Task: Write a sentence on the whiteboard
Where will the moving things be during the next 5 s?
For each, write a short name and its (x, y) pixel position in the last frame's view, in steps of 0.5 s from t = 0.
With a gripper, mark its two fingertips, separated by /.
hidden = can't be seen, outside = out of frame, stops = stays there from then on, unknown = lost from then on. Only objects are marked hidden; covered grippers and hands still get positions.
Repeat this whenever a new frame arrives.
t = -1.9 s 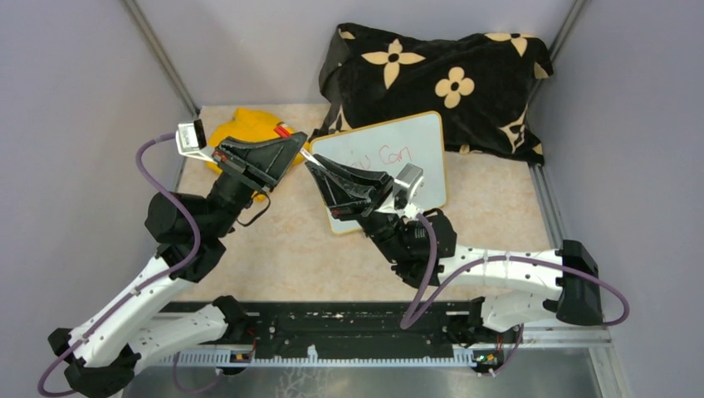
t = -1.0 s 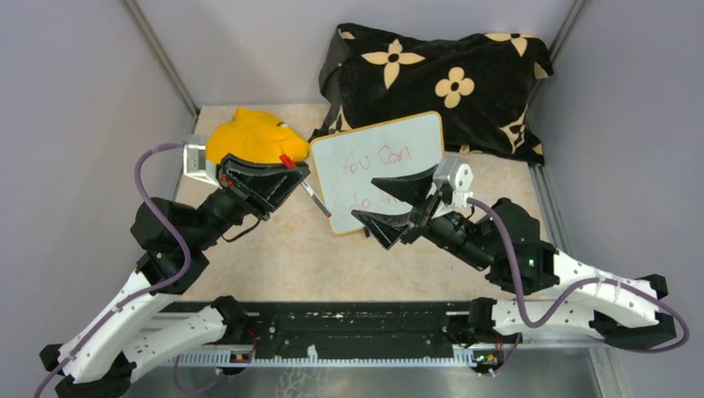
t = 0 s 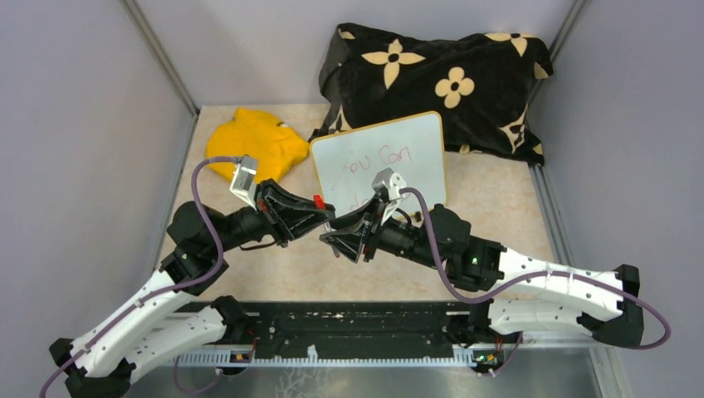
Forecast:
marker with red cap: (327, 227) (328, 229) (328, 230) (332, 232) (361, 234) (391, 246) (401, 263) stops
robot's left gripper: (334, 211)/(334, 211) (335, 214)/(335, 214) (335, 215)/(335, 215) (331, 203)/(334, 224) (275, 181)/(294, 197) (270, 189)/(304, 194) (268, 190)/(302, 197) (271, 193)/(304, 203) stops
robot's right gripper: (321, 233)/(327, 221) (321, 230)/(326, 223) (322, 231)/(323, 228) (323, 231)/(325, 228) (357, 232)/(360, 229) (394, 246)/(397, 246) (398, 263)/(401, 263) stops

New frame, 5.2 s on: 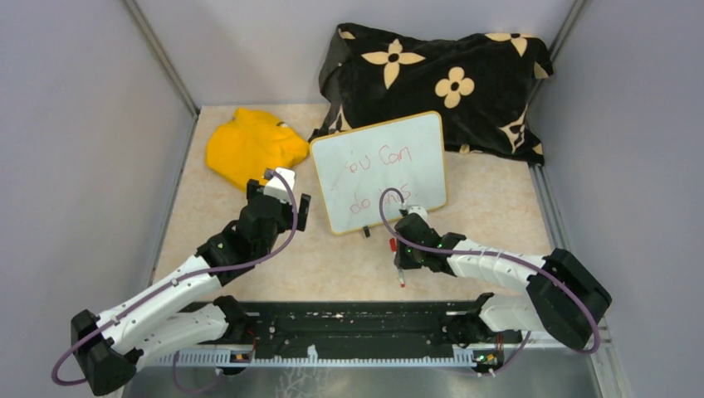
robot's left gripper: (271, 194)/(304, 203) (270, 194)/(303, 204) (270, 195)/(303, 204) (268, 195)/(302, 203) (265, 193)/(300, 196) (268, 196)/(301, 192) (273, 198)/(303, 189) (254, 166)/(284, 156) (239, 163)/(270, 147) (219, 103)/(251, 86) (281, 93)/(322, 104)
robot's right gripper: (396, 261)/(400, 261) (396, 260)/(398, 260) (393, 261)/(399, 260) (395, 260)/(403, 259) (389, 248)/(406, 245) (388, 231)/(409, 230) (389, 182)/(422, 186) (388, 130)/(429, 133) (384, 107)/(428, 119) (374, 73)/(431, 81) (355, 100)/(411, 91)

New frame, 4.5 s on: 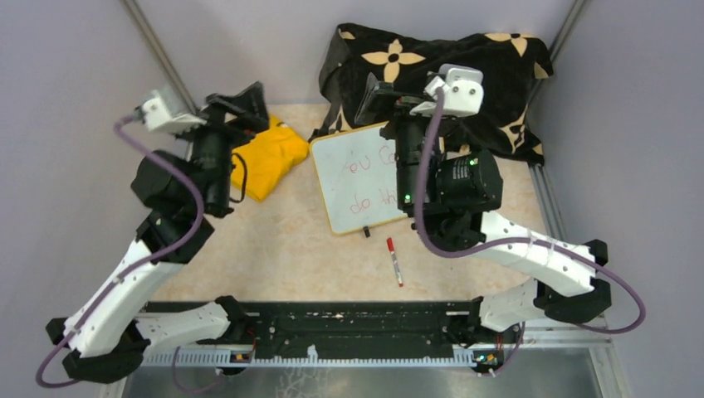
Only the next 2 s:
robot's left gripper: (225, 99)/(259, 84) (281, 91)/(321, 102) (266, 38)/(313, 51) (232, 36)/(277, 35) (249, 84)/(291, 79)
robot's right gripper: (372, 74)/(430, 81) (356, 99)/(413, 90) (406, 59)/(468, 59) (477, 58)/(531, 65) (432, 102)/(485, 97)

